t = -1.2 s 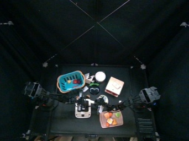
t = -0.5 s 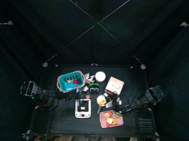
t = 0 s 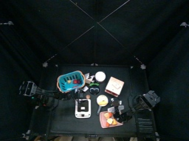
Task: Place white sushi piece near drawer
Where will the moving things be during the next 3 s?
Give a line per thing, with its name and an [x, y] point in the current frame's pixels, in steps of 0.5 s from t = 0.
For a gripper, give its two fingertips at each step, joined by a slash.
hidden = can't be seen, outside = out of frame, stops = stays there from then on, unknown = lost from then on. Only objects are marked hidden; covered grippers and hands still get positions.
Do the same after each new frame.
right gripper: [112, 100]/[119, 99] [115, 101]/[122, 100] [116, 101]/[123, 101] stops

